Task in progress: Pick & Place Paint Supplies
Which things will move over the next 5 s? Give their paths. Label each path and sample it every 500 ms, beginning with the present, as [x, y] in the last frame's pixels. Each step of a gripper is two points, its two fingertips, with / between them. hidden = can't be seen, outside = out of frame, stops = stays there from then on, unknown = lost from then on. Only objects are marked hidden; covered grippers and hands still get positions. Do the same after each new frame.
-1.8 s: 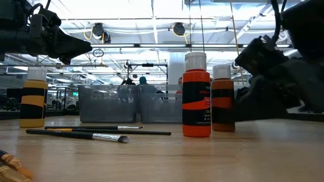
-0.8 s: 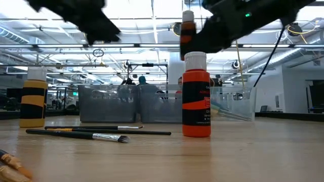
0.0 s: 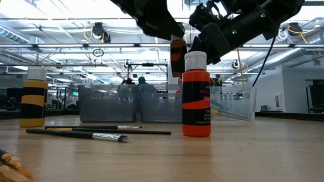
burnt orange paint bottle: [178, 54] [157, 52] [136, 49] [113, 81] [112, 97] [113, 99] [116, 101] stops
robot's left gripper: [179, 39]/[182, 33] [180, 37]/[181, 34] [140, 36]/[142, 34] [114, 73]/[116, 71] [115, 92]/[118, 90] [112, 95]/[118, 92] [111, 84]/[119, 80] [88, 60]/[83, 47] [57, 61]/[38, 50] [46, 80]/[23, 74] [46, 79]/[31, 74]
robot's right gripper: [171, 64]/[172, 65] [170, 62]/[171, 63] [173, 56]/[175, 61] [170, 49]/[173, 56] [170, 50]/[173, 56] [171, 51]/[174, 58] [171, 52]/[174, 58] [171, 52]/[174, 59] [170, 50]/[174, 57] stops

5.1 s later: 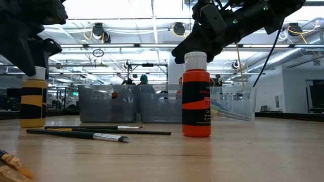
yellow paint bottle: [33, 97] [38, 97] [69, 90] [100, 83] [131, 75] [131, 93] [129, 100] [129, 101] [131, 101] stops
robot's left gripper: [46, 79]/[31, 75] [48, 78]/[38, 75] [86, 34]/[81, 28] [120, 37]/[120, 34] [132, 66]/[133, 65] [135, 81]/[137, 80] [130, 87]/[132, 87] [132, 87]/[135, 86] [134, 88]/[137, 87] [134, 94]/[138, 93] [133, 78]/[138, 75]

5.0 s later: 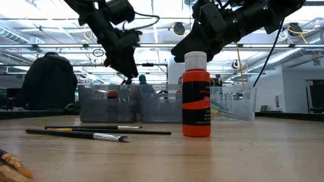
red paint bottle: [196, 95] [196, 95] [196, 95] [196, 95] [196, 95] [196, 95] [196, 95] [196, 95] [194, 95] [191, 95] [184, 92]
robot's left gripper: [133, 78]/[138, 75] [84, 42]/[80, 30] outside outside outside outside [23, 42]/outside [54, 32]/[24, 14] [72, 34]/[49, 19] [83, 30]/[66, 14] [138, 24]/[128, 3]
robot's right gripper: [169, 48]/[173, 56] [171, 51]/[174, 58] [170, 50]/[174, 57] [170, 50]/[174, 57] [170, 50]/[174, 57] [186, 1]/[178, 23] [264, 64]/[231, 80] [214, 126]/[199, 126] [193, 117]/[175, 120] [181, 122]/[170, 123] [175, 123]/[167, 123]

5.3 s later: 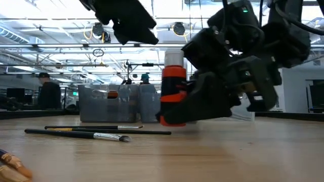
red paint bottle: [174, 88] [154, 80] [142, 75] [135, 56] [125, 36] [123, 55] [122, 75] [125, 91] [126, 99] stops
robot's left gripper: [156, 40]/[152, 24] [151, 51]/[146, 36] [149, 58]/[144, 45] [147, 51]/[145, 45] [115, 6]/outside [114, 38]/[114, 34] [123, 64]/[124, 61] [130, 83]/[132, 80] [129, 85]/[132, 79] [130, 62]/[133, 50] [87, 31]/[67, 3]
robot's right gripper: [157, 113]/[152, 113] [127, 98]/[128, 98] [123, 94]/[124, 94] [122, 91]/[124, 93] [122, 92]/[126, 98] [122, 92]/[126, 98] [122, 91]/[126, 97] [122, 92]/[126, 98] [122, 92]/[126, 98] [123, 93]/[127, 98] [124, 94]/[127, 100]

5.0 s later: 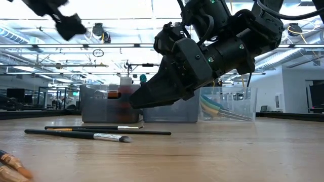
blue paint bottle: hidden hidden hidden hidden hidden [65, 27] [92, 29] [97, 59] [94, 84] [91, 96] [92, 98]
robot's left gripper: [87, 31]/[67, 3] outside outside outside outside [26, 29]/[3, 16] [96, 8]/[90, 4] [101, 43]/[98, 42] [99, 69]/[96, 68] [95, 81]/[91, 79] [102, 75]/[97, 72]

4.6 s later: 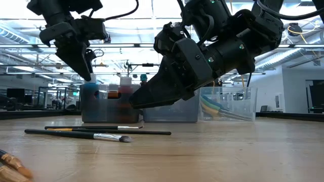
thin black paintbrush with silver ferrule: [94, 127] [94, 127] [94, 127] [94, 127] [92, 128] [93, 127] [106, 92] [143, 59] [175, 65] [172, 84] [170, 117]
robot's left gripper: [94, 82]/[90, 80] [102, 68]/[98, 63] [120, 29]/[117, 20] [126, 27]/[124, 19] [139, 10]/outside outside outside outside outside outside outside
robot's right gripper: [124, 95]/[127, 100] [123, 94]/[126, 99] [130, 114]/[132, 109] [136, 121]/[137, 118] [127, 131]/[128, 128] [137, 138]/[137, 137] [129, 87]/[129, 87] [163, 43]/[163, 43] [194, 65]/[194, 65] [185, 71]/[186, 72] [177, 55]/[182, 60]

